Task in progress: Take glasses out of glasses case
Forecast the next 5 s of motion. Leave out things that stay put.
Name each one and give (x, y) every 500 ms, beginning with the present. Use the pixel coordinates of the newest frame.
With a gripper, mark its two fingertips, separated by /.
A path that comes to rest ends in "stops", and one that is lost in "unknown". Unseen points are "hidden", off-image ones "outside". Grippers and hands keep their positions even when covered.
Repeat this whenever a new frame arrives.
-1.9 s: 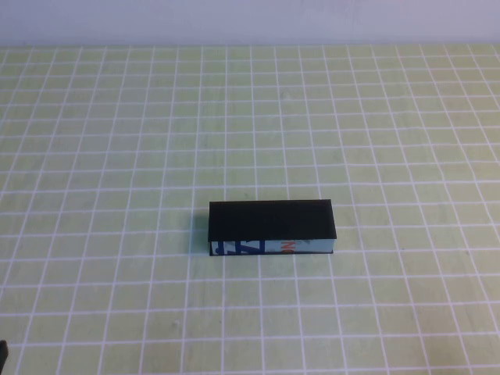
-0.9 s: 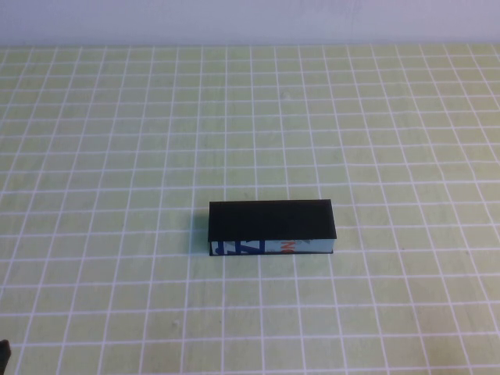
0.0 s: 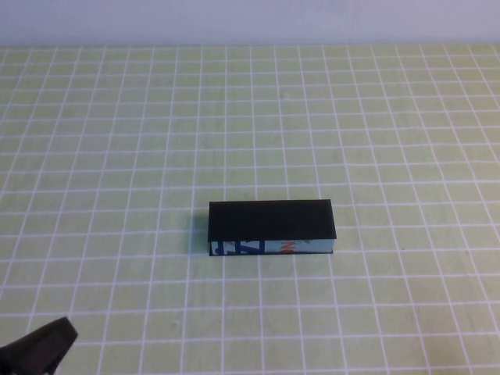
robot's left gripper: (66, 333)/(66, 333) (121, 258)/(121, 258) (192, 188)/(192, 188) (207, 175)/(207, 175) (221, 189)/(221, 189) (223, 193)/(223, 193) stops
robot's right gripper: outside outside outside outside outside outside (350, 226)/(350, 226) (275, 260)/(279, 248) (264, 256)/(267, 230) (261, 257)/(263, 232) (265, 248)/(267, 223)

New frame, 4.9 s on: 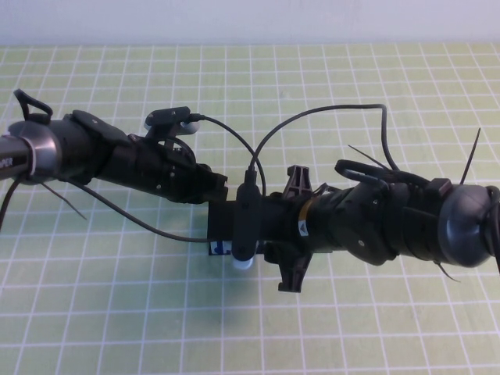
black glasses case with blue patterned side: (271, 227) (271, 227) (270, 227) (272, 229) (274, 231) (274, 232) (274, 232) (276, 227) (278, 217) (276, 225) (280, 215)
robot's left gripper: (225, 195)/(225, 195) (225, 195)/(225, 195) (226, 194)/(226, 194) (197, 137)/(197, 137) (230, 220)/(230, 220) (228, 218)/(228, 218) (228, 218)/(228, 218) (228, 218)/(228, 218) (228, 221)/(228, 221) (229, 222)/(229, 222) (234, 213)/(234, 213)
robot's right gripper: (262, 245)/(265, 221) (266, 246)/(268, 226) (267, 228)/(267, 225) (270, 212)/(270, 211) (271, 210)/(272, 208) (270, 206)/(271, 203) (261, 248)/(261, 247) (284, 223)/(285, 223) (298, 179)/(298, 179) (298, 196)/(298, 196) (292, 187)/(292, 187)

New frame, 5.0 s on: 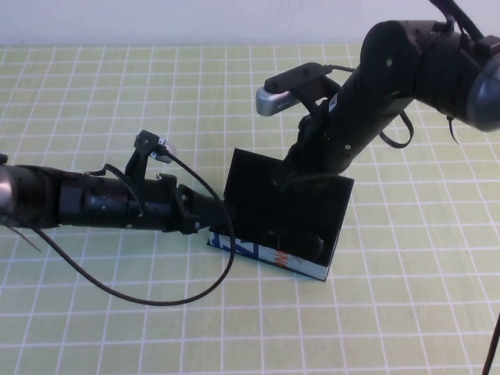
black-framed glasses: (277, 237) (277, 237) (277, 237) (277, 237) (277, 236) (277, 234) (277, 227) (291, 218) (365, 202) (405, 206) (394, 242)
robot's left gripper: (234, 213)/(234, 213) (229, 186)/(229, 186) (207, 185)/(207, 185) (205, 187)/(205, 187) (205, 189)/(205, 189) (205, 189)/(205, 189) (205, 189)/(205, 189) (205, 189)/(205, 189) (205, 167)/(205, 167) (207, 163)/(207, 163) (208, 174)/(208, 174)
robot's right gripper: (292, 187)/(292, 187) (261, 238)/(267, 224) (265, 240)/(273, 223) (266, 235)/(273, 217) (271, 244)/(279, 224) (268, 239)/(275, 221) (270, 239)/(275, 225) (274, 226)/(275, 223) (310, 173)/(312, 170) (413, 236)/(416, 236) (383, 266)/(386, 266)

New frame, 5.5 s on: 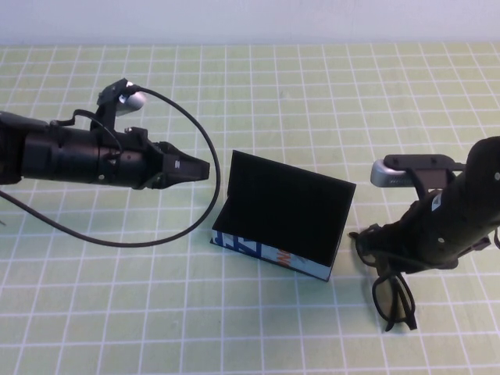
robot's left gripper: (208, 172)/(208, 172) (165, 117)/(165, 117) (14, 193)/(14, 193) outside (0, 311)/(0, 311) (0, 311)/(0, 311) (1, 311)/(1, 311) (1, 312)/(1, 312) outside outside outside
robot's right gripper: (379, 269)/(401, 268) (465, 269)/(478, 268) outside outside outside outside outside stops

